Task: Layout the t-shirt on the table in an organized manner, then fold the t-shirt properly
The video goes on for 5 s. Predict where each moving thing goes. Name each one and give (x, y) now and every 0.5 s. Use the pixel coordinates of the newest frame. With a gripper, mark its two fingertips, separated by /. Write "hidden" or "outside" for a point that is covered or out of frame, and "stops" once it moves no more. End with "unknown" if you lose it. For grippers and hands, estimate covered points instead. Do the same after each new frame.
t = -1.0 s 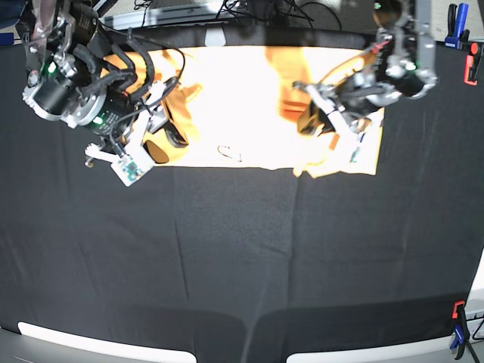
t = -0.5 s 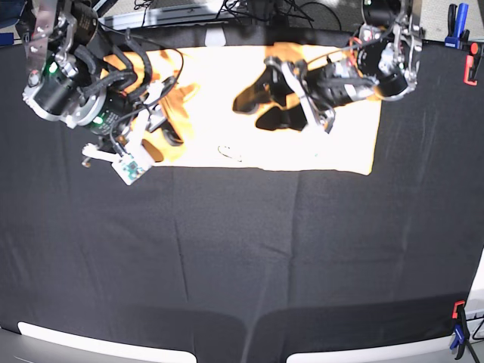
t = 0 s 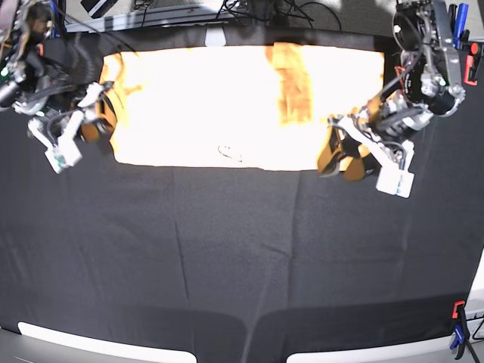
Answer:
orange t-shirt: (244, 107) (244, 107) (244, 107) (244, 107) (244, 107) (247, 107) (237, 109) (233, 115) (262, 120) (274, 118) (277, 118)
robot's left gripper: (338, 172)/(316, 163) (345, 173)/(322, 164) (345, 173)/(322, 164) (345, 173)/(322, 164) (345, 173)/(322, 164) (347, 172)/(324, 163) (349, 170)/(326, 161) (347, 148)/(325, 139) (366, 138)/(343, 130) (423, 149)/(401, 146) (404, 147)/(390, 145)
robot's right gripper: (112, 128)/(97, 137) (121, 105)/(109, 110) (127, 105)/(115, 108) (119, 117)/(107, 121) (138, 112)/(127, 115) (164, 103)/(156, 107) (124, 125)/(122, 125) (156, 137)/(154, 138) (281, 141)/(279, 142) (374, 131)/(358, 147) (322, 175)/(307, 187)

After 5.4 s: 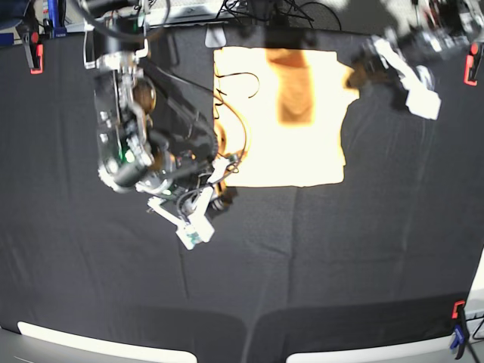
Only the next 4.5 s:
orange t-shirt: (281, 117) (280, 118) (280, 119) (281, 140) (301, 135) (314, 123) stops
robot's left gripper: (345, 83)/(344, 83) (302, 53)/(302, 53) (320, 65)/(320, 65) (336, 131)/(336, 131) (371, 181)/(371, 181) (391, 194)/(391, 194) (374, 102)/(374, 102) outside outside outside
robot's right gripper: (242, 204)/(242, 204) (245, 201)/(245, 202) (224, 189)/(224, 189) (227, 168)/(227, 168) (260, 115)/(260, 115) (258, 100)/(257, 100) (160, 60)/(160, 61) outside outside outside

